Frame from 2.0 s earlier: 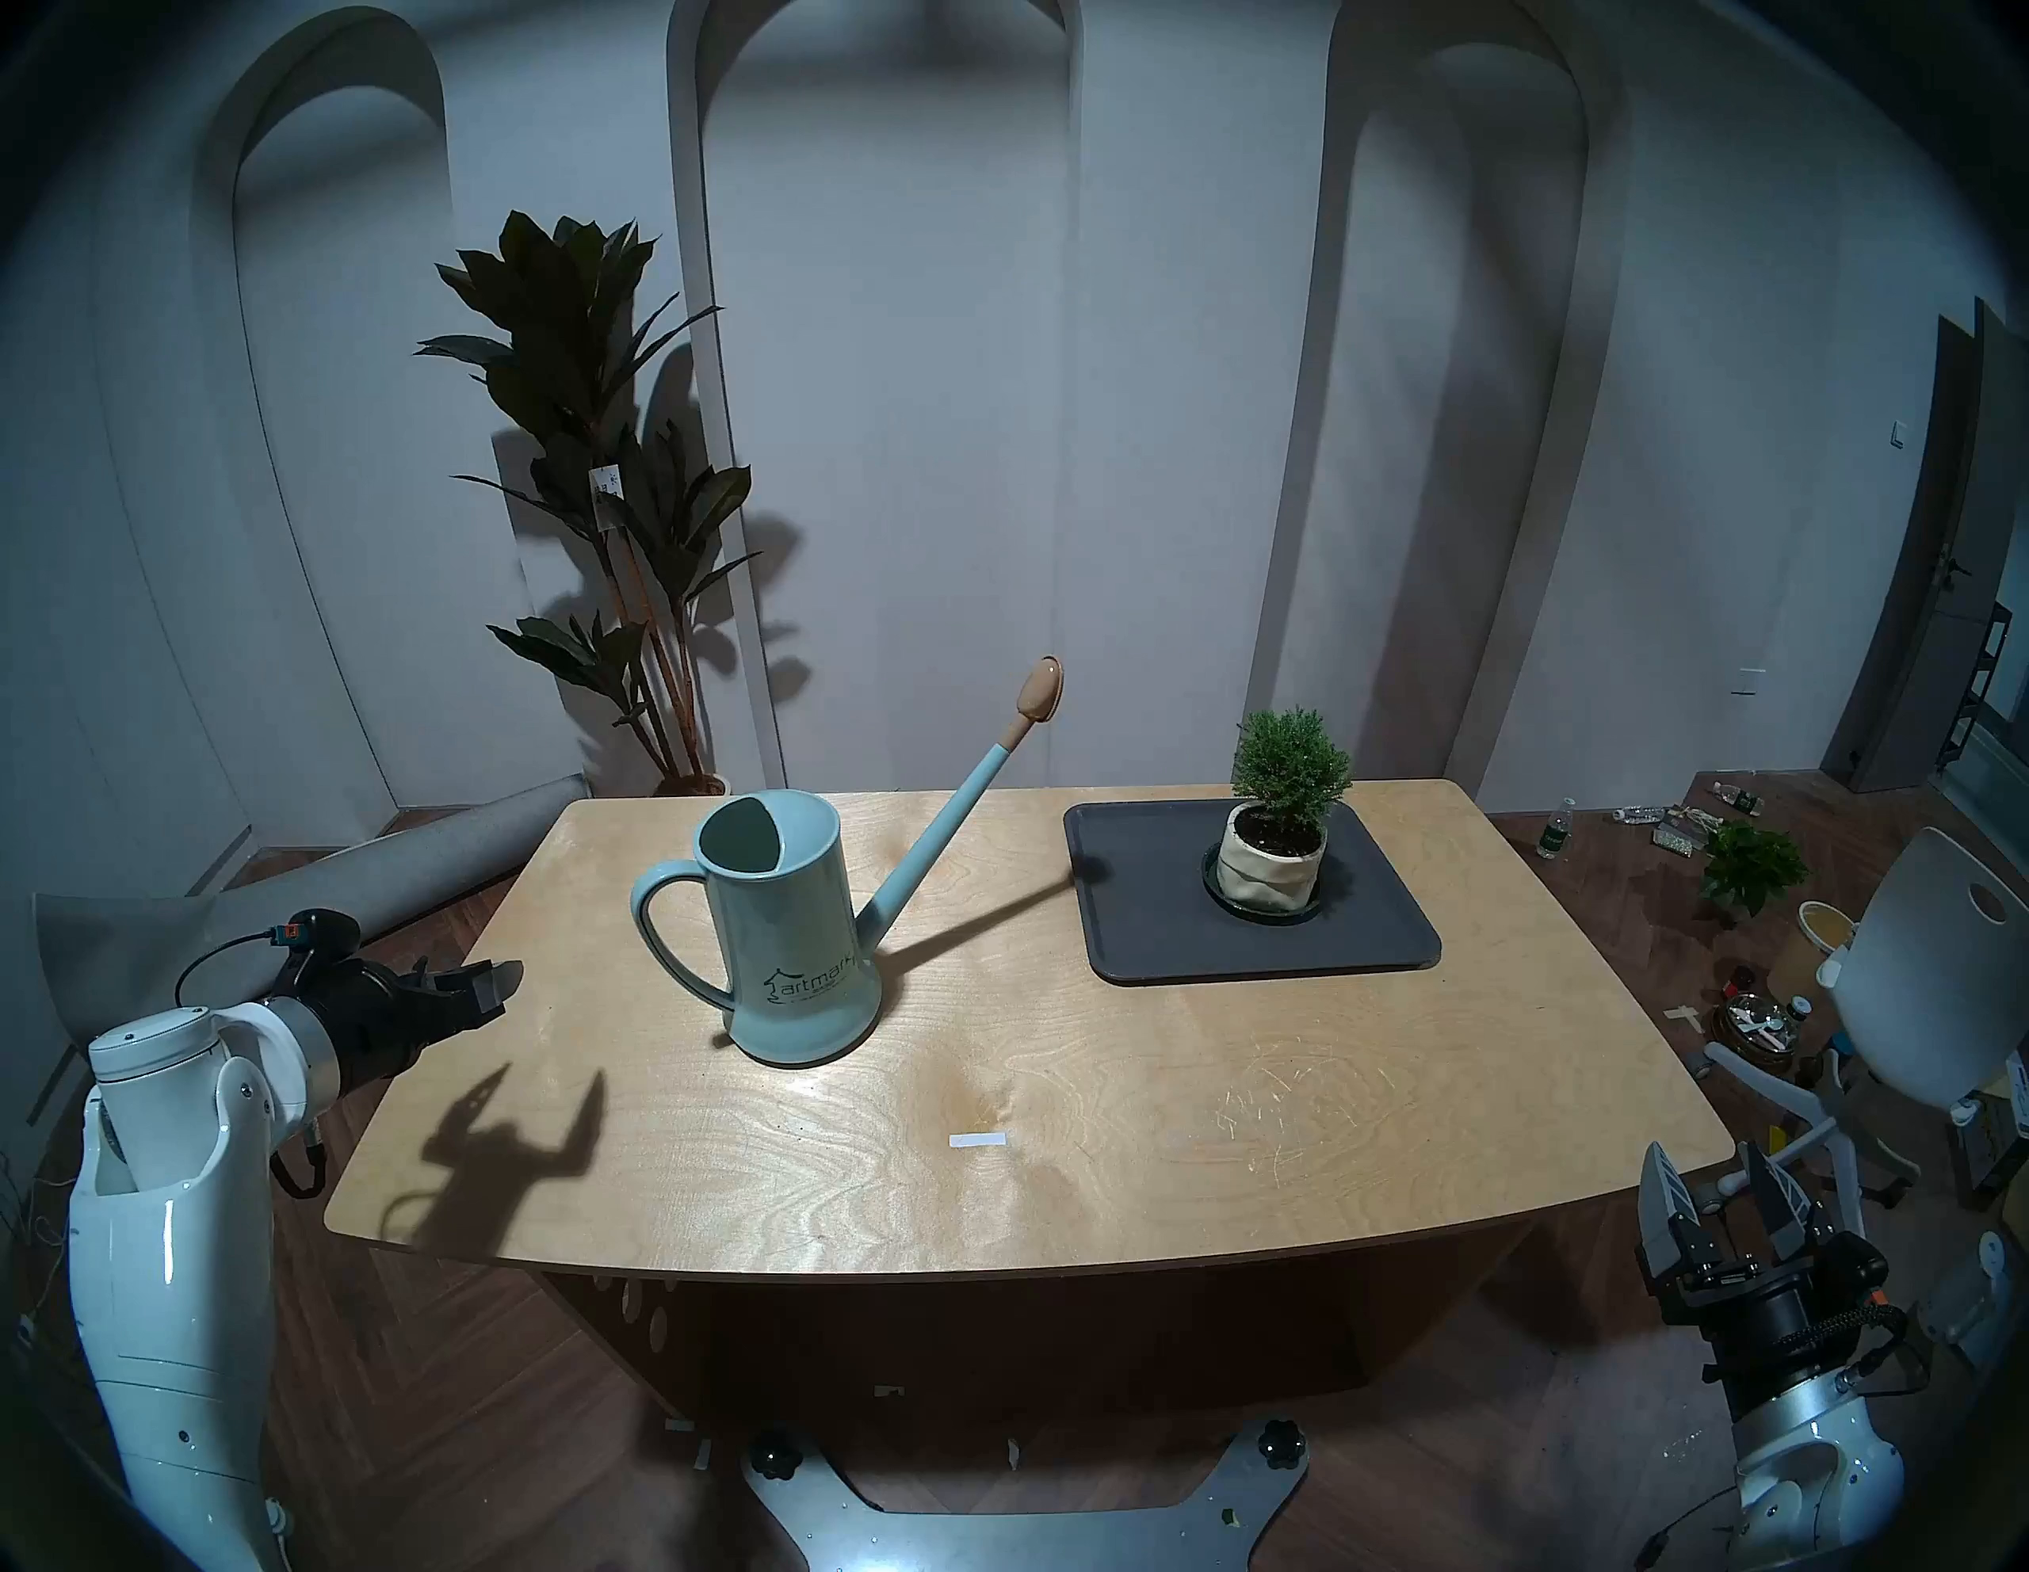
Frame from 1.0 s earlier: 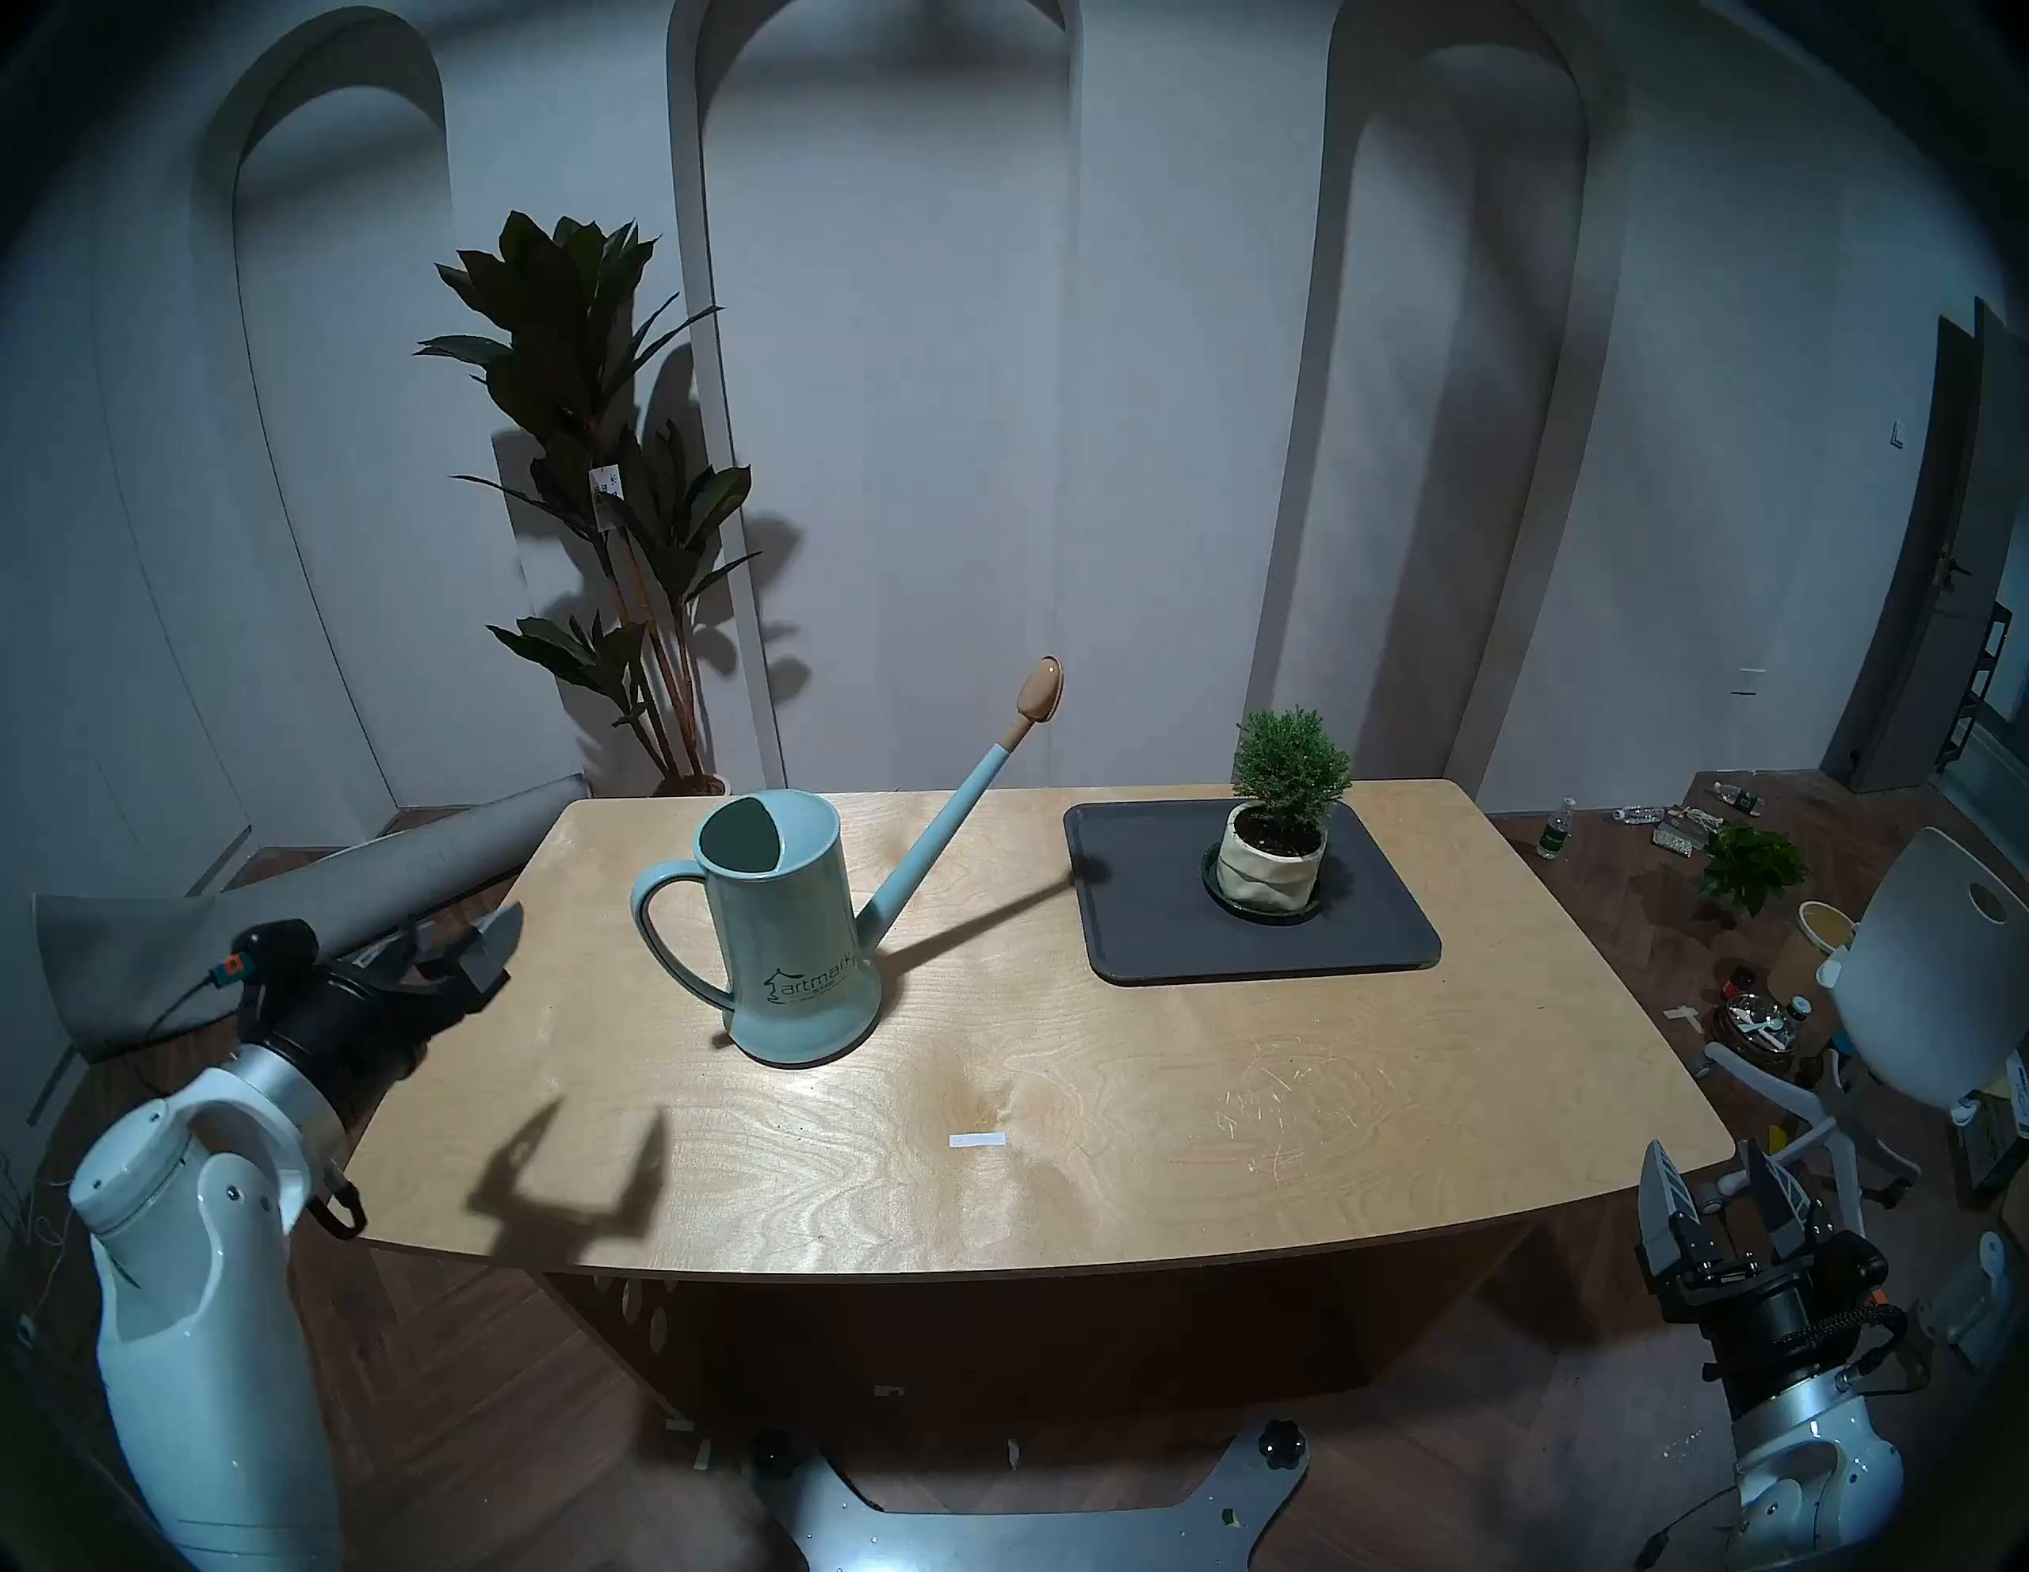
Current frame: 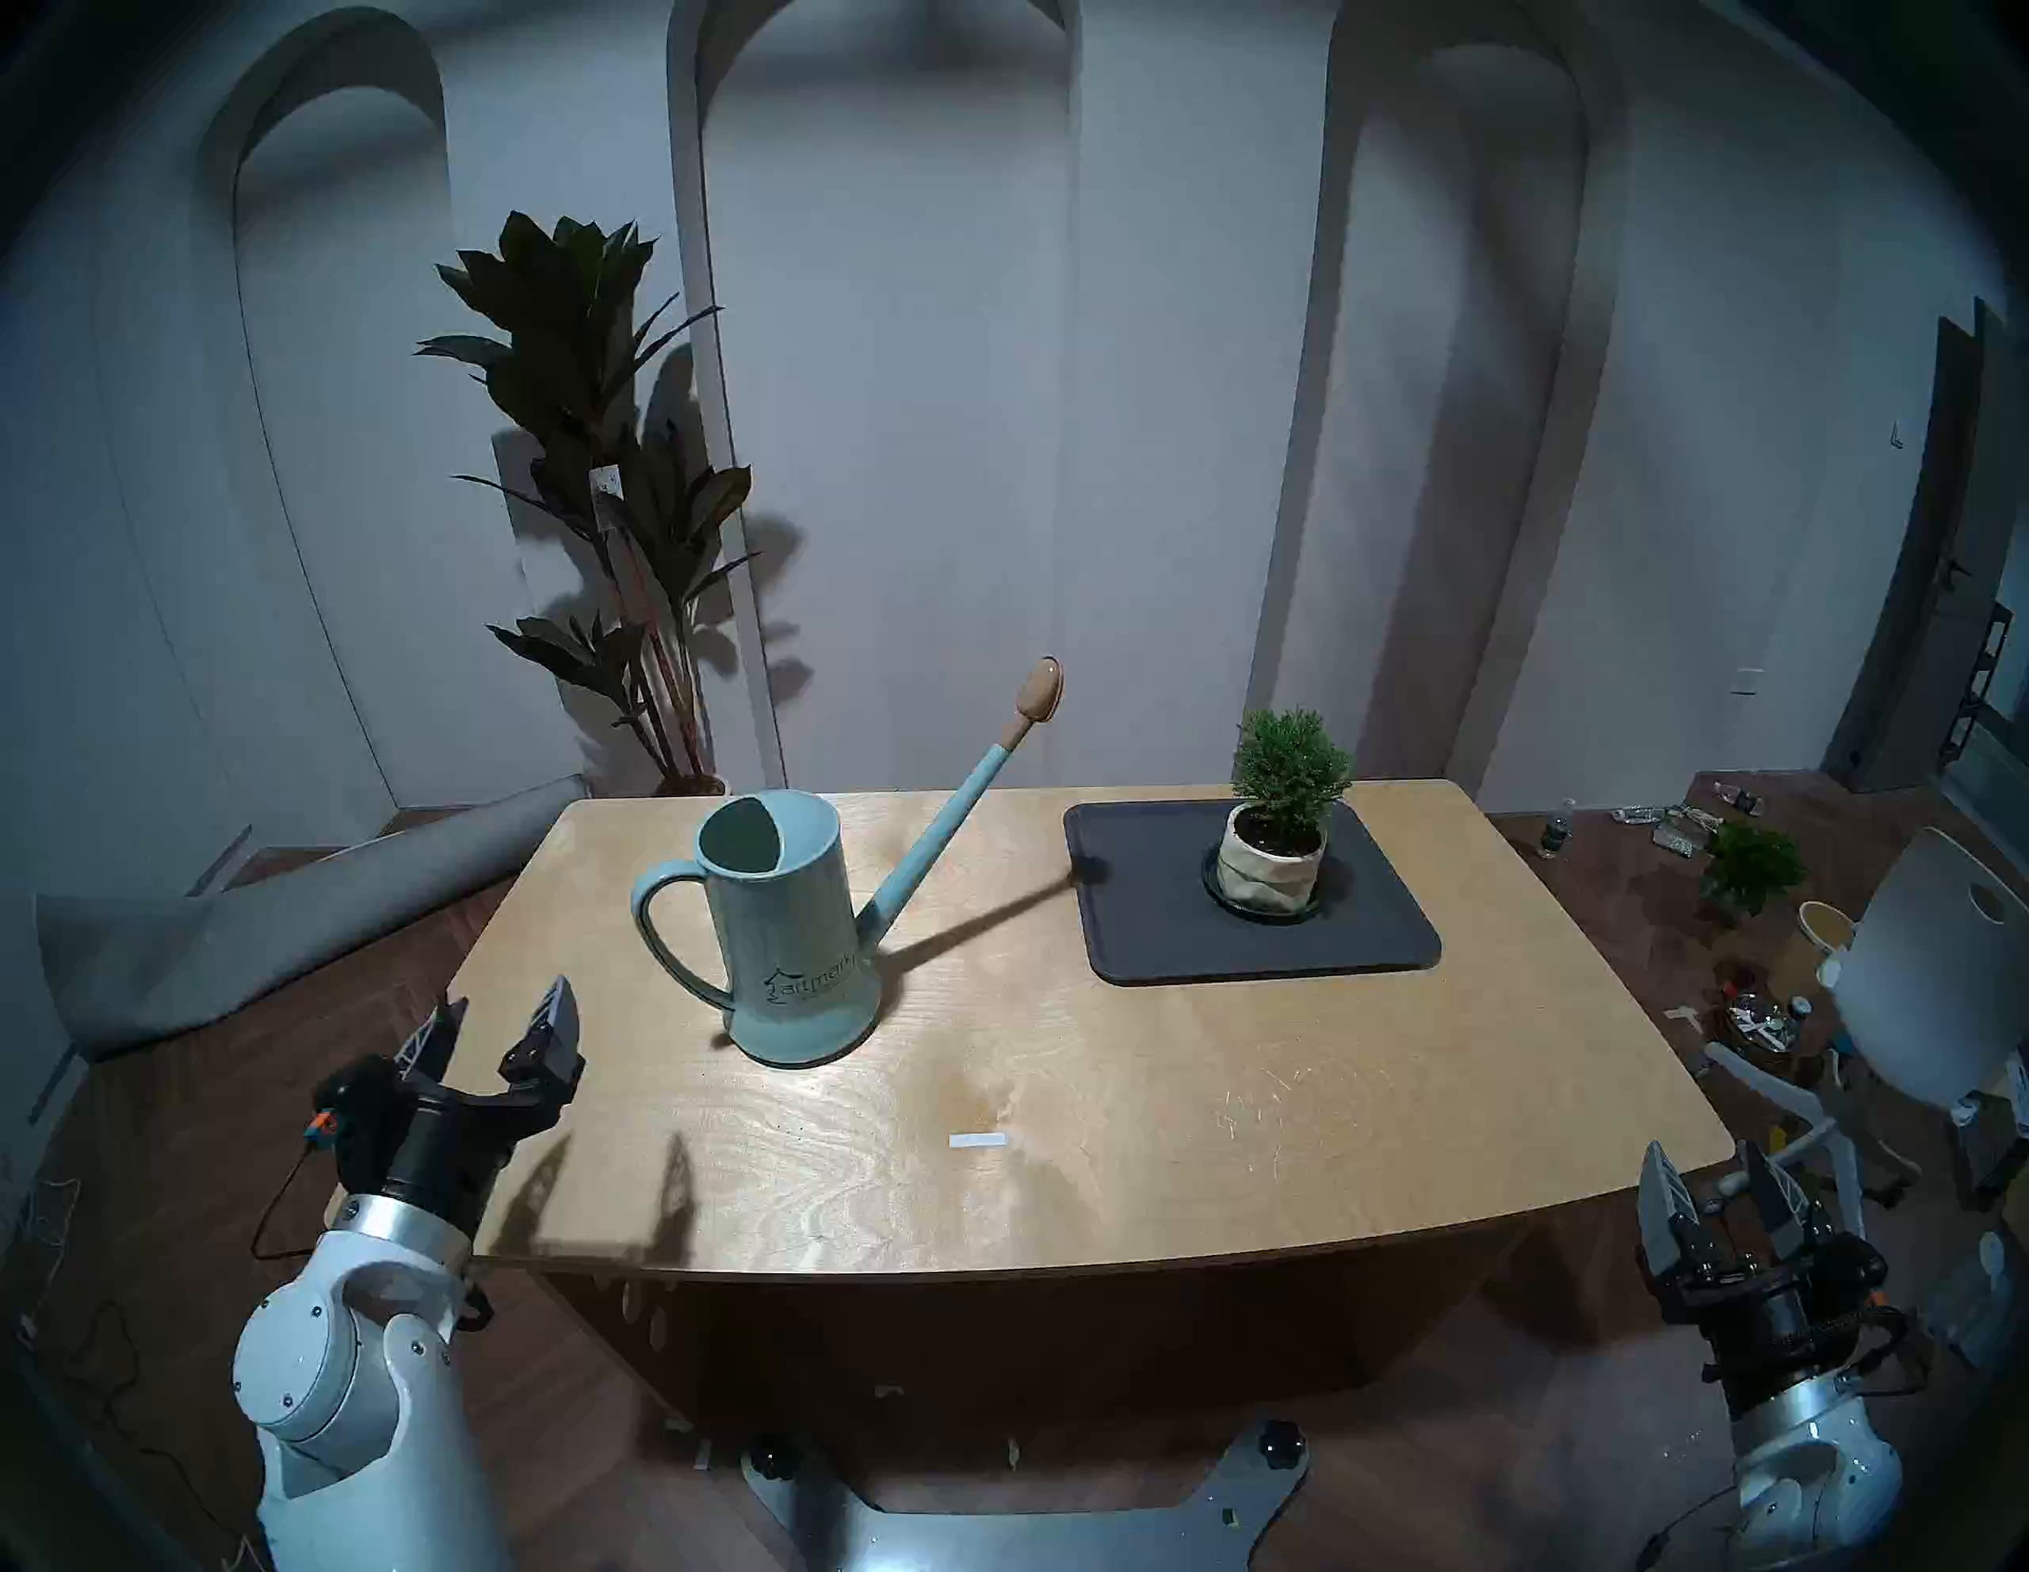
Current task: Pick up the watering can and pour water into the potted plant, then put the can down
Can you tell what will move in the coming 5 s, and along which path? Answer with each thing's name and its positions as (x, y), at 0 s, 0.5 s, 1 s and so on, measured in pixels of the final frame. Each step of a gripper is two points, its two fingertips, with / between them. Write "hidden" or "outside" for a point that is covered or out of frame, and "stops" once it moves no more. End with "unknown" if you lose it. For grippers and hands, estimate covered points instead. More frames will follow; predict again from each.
robot's left gripper: (462, 1007)/(555, 986) (456, 1003)/(555, 1003) (590, 970)/(691, 1018) (629, 923)/(723, 978) (551, 933)/(646, 984) (614, 968)/(715, 994) (652, 992)/(756, 995) (601, 976)/(703, 961) (578, 943)/(679, 917) (586, 918)/(685, 895) (583, 908)/(681, 888)

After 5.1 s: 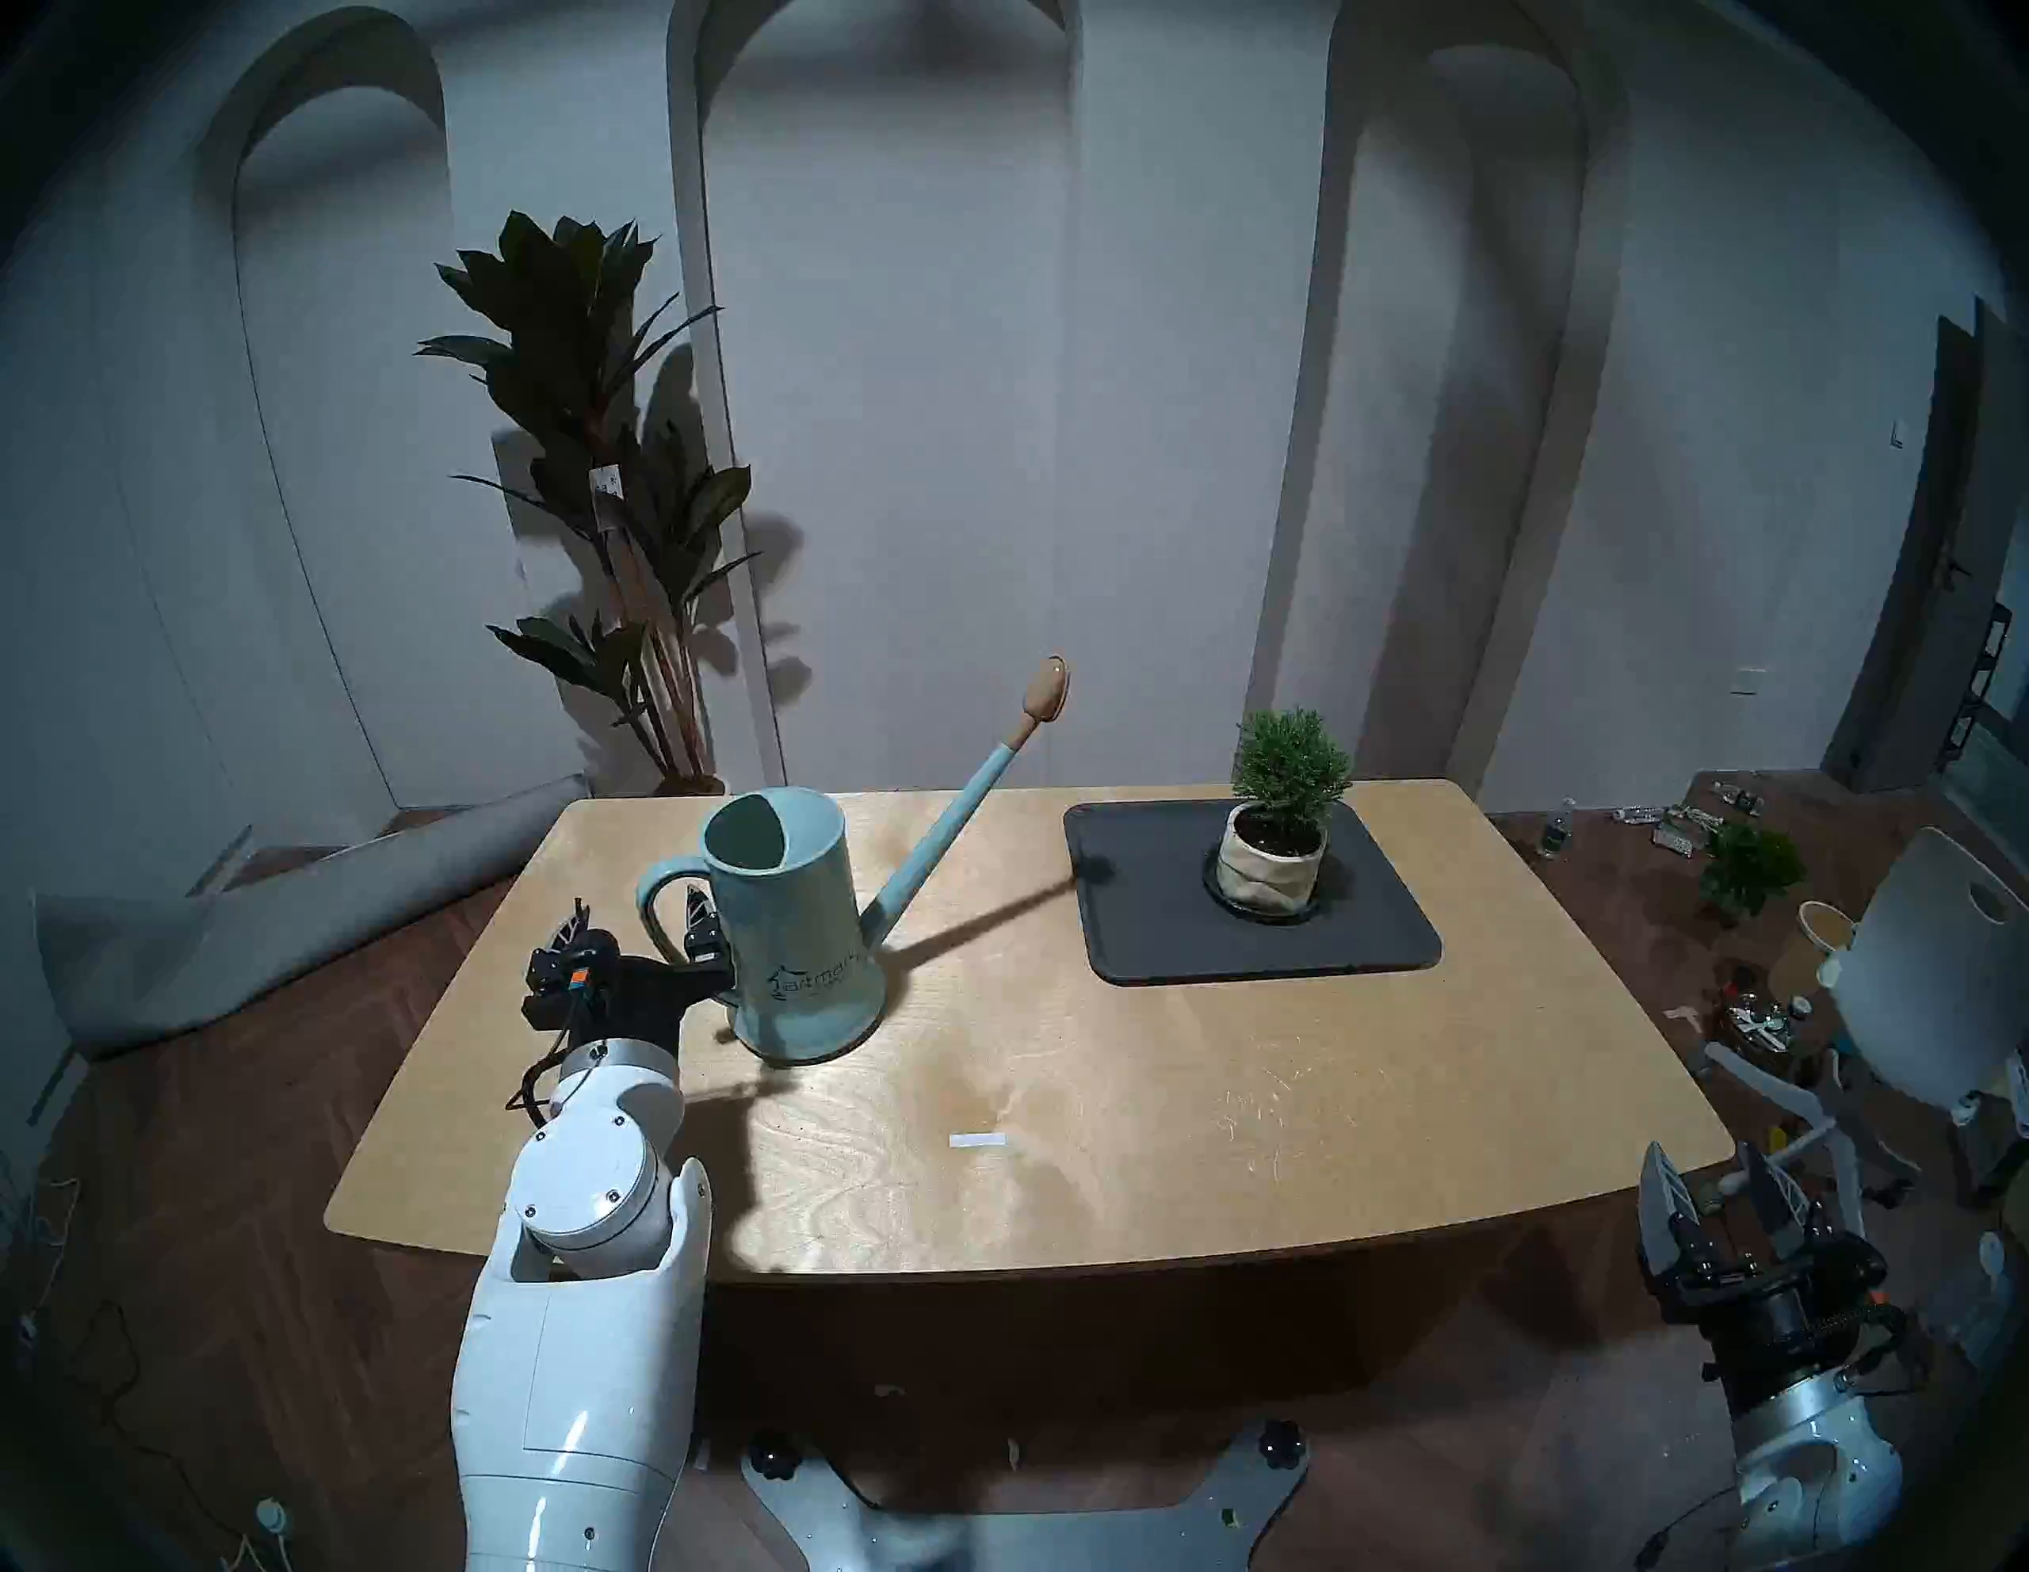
light blue watering can: (812, 906) (812, 906) (789, 919) (789, 935) (808, 896) (831, 844) (858, 800) (902, 791) (946, 782) (970, 754) (980, 732)
robot's left gripper: (582, 911)/(679, 891) (586, 912)/(679, 894) (620, 876)/(637, 872) (620, 895)/(636, 890) (652, 853)/(668, 846) (673, 790)/(688, 782) (686, 727)/(703, 720) (752, 682)/(770, 678) (792, 685)/(810, 682) (817, 654)/(837, 652) (838, 606)/(857, 605)

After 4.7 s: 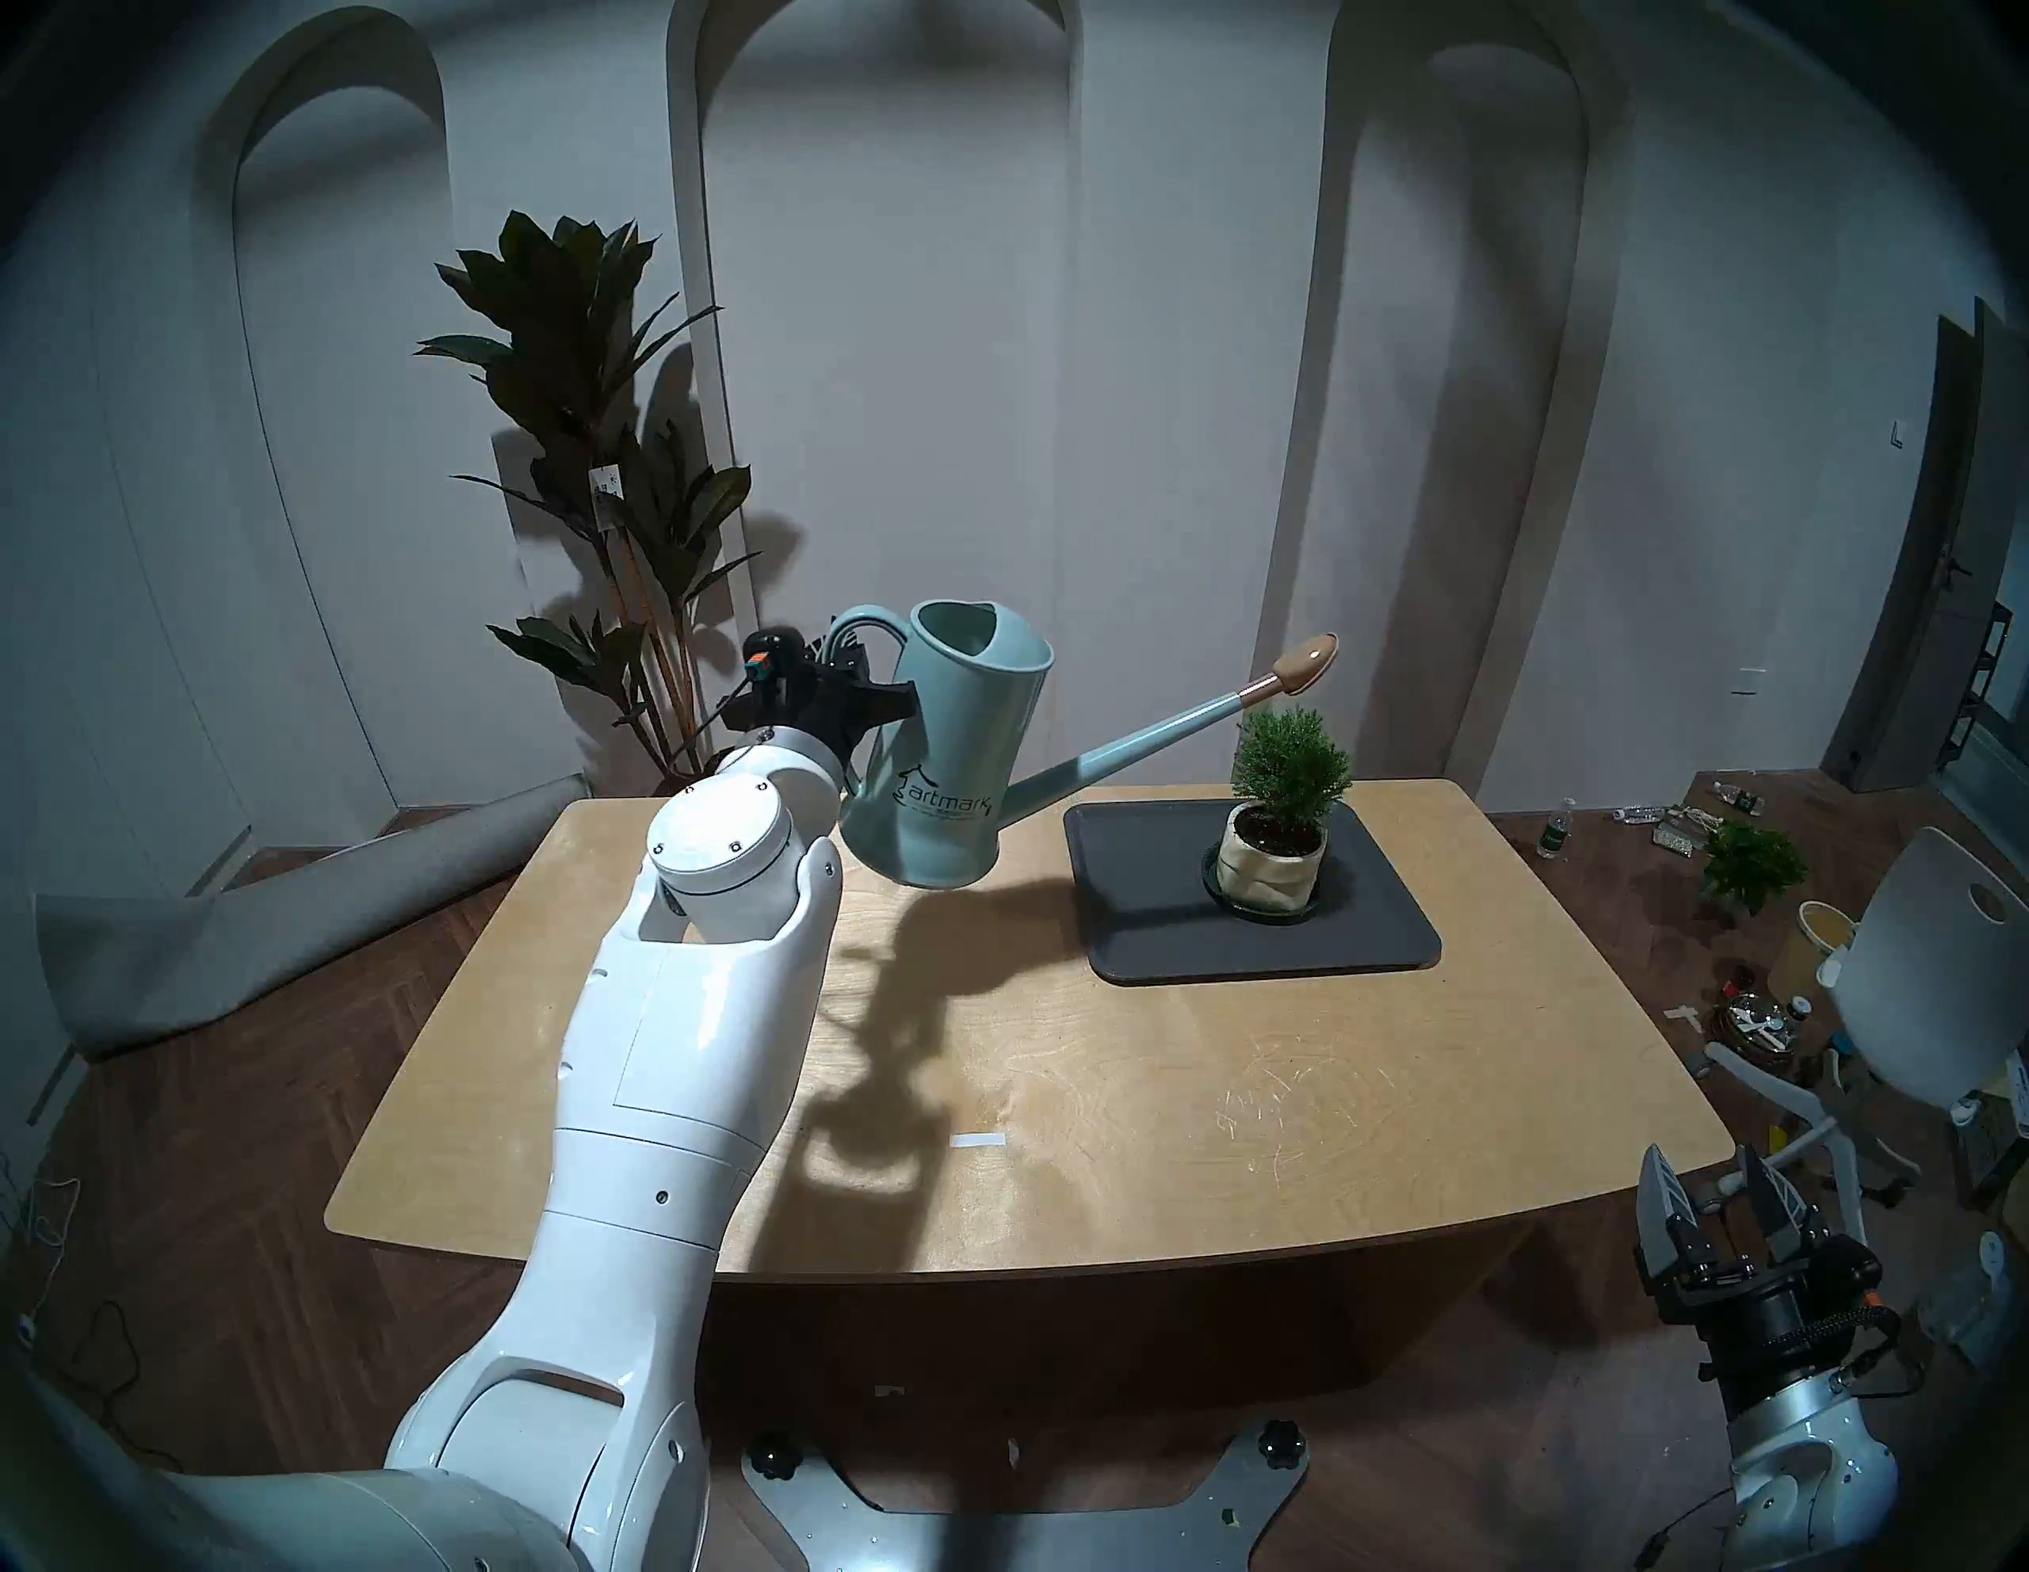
light blue watering can: (977, 742) (983, 726) (964, 716) (964, 694) (983, 666) (1008, 650) (1005, 609) (1013, 577) (1025, 530) (1030, 571) (1027, 571)
robot's left gripper: (826, 632)/(845, 630) (843, 602)/(862, 602) (836, 586)/(856, 589) (846, 551)/(866, 555) (874, 518)/(892, 524) (919, 487)/(935, 495) (919, 436)/(936, 445) (937, 396)/(952, 407) (958, 332)/(974, 345) (980, 368)/(996, 382) (974, 389)/(989, 402)

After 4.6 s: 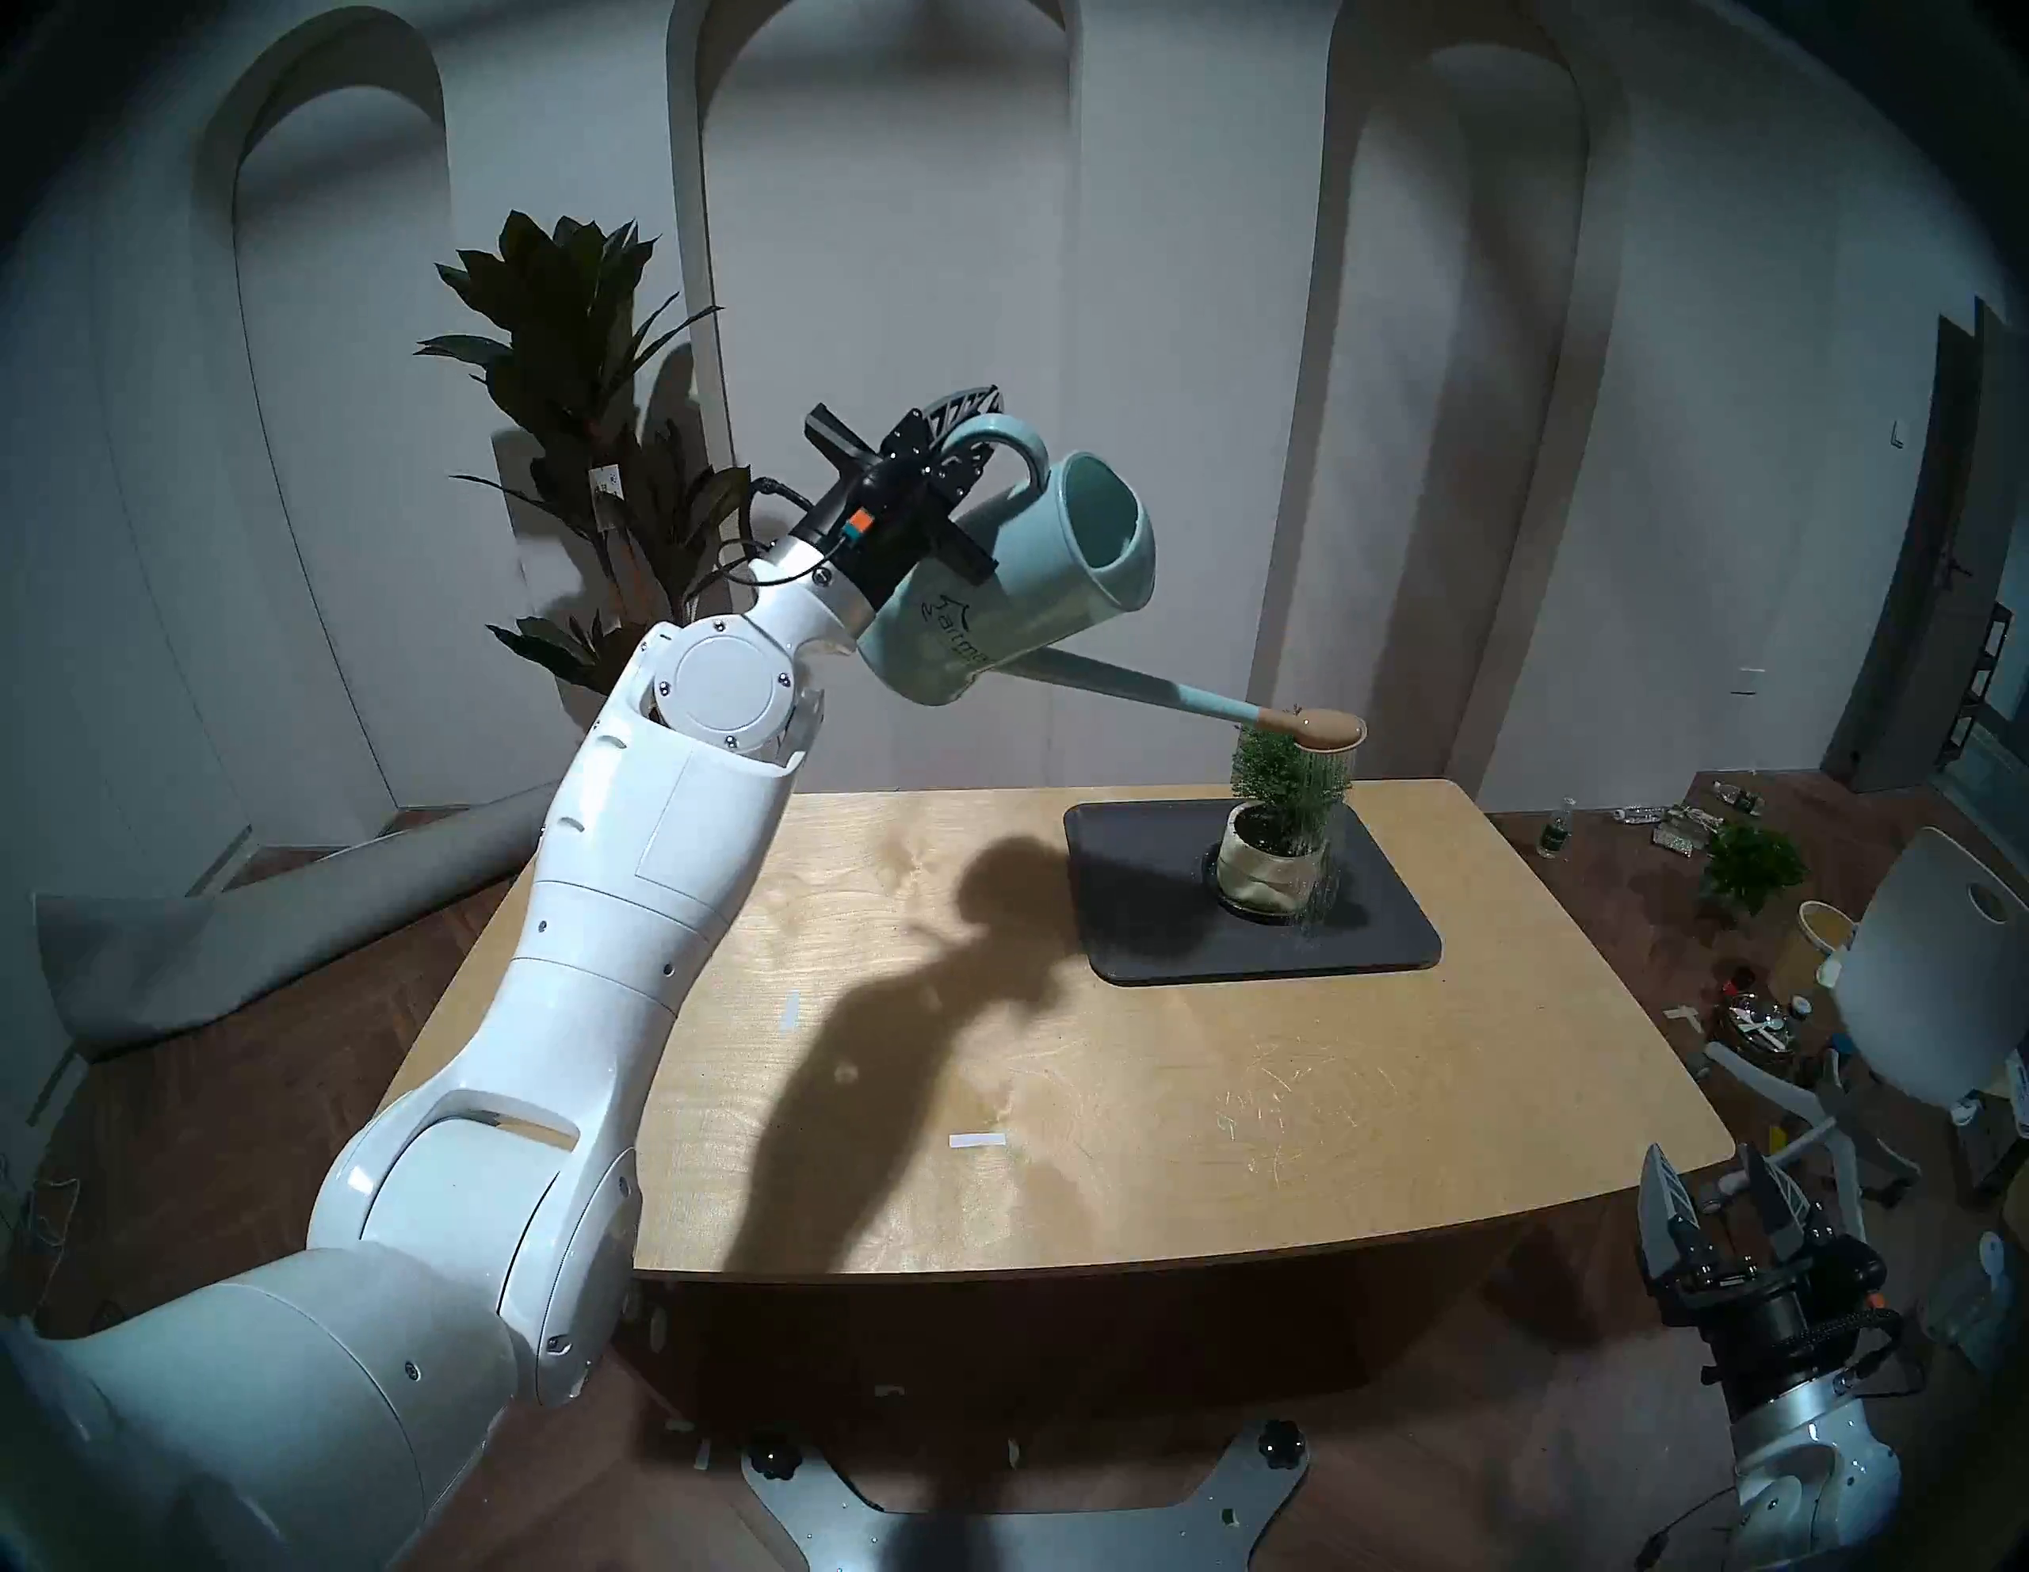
light blue watering can: (1030, 583) (1027, 567) (1023, 552) (1010, 555) (981, 586) (937, 632) (865, 687) (785, 736) (748, 691) (822, 775) (852, 828)
robot's left gripper: (980, 381)/(995, 395) (974, 373)/(989, 386) (983, 342)/(997, 356) (943, 311)/(959, 324) (889, 332)/(906, 341) (832, 496)/(847, 499) (740, 553)/(752, 551) (642, 657)/(651, 651) (570, 618)/(576, 612) (643, 677)/(653, 672) (695, 754)/(706, 750)

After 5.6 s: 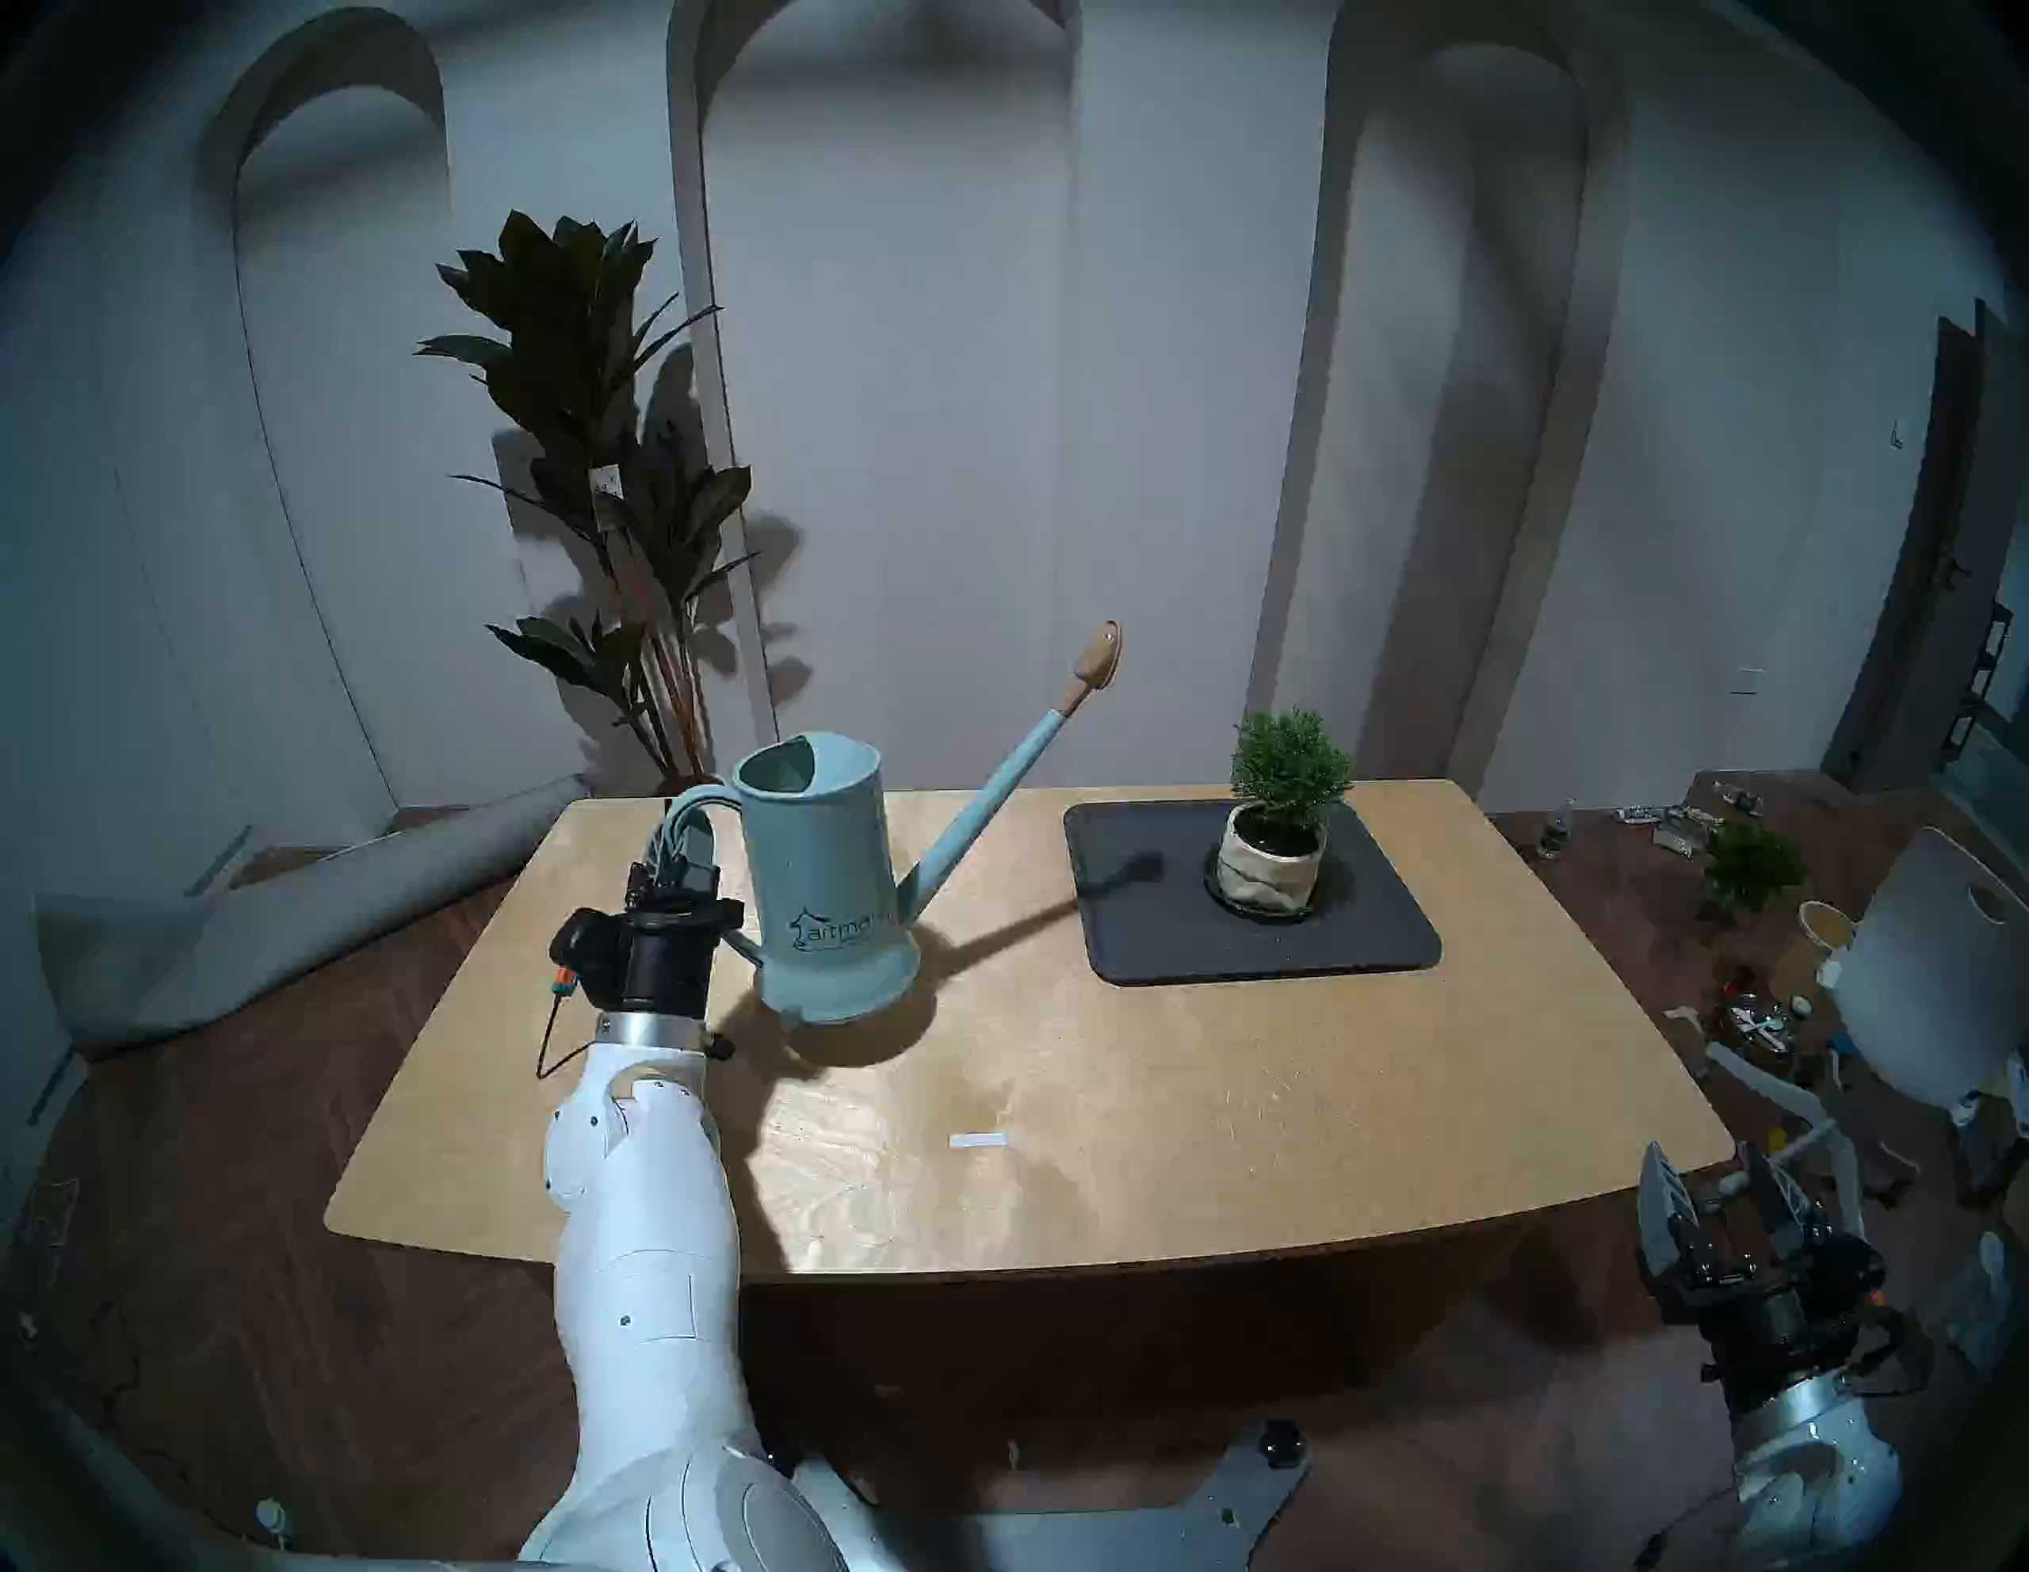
light blue watering can: (843, 865) (865, 933) (888, 991) (919, 1018) (948, 1040) (964, 1054) (963, 1057) (951, 1055) (914, 1042) (874, 1019) (871, 985)
robot's left gripper: (671, 800)/(682, 798) (695, 817)/(708, 818) (759, 885)/(767, 890) (800, 900)/(807, 908) (830, 901)/(843, 919) (838, 898)/(873, 954) (839, 900)/(883, 987) (814, 890)/(854, 977) (793, 909)/(821, 987) (804, 888)/(831, 947) (783, 890)/(805, 945)

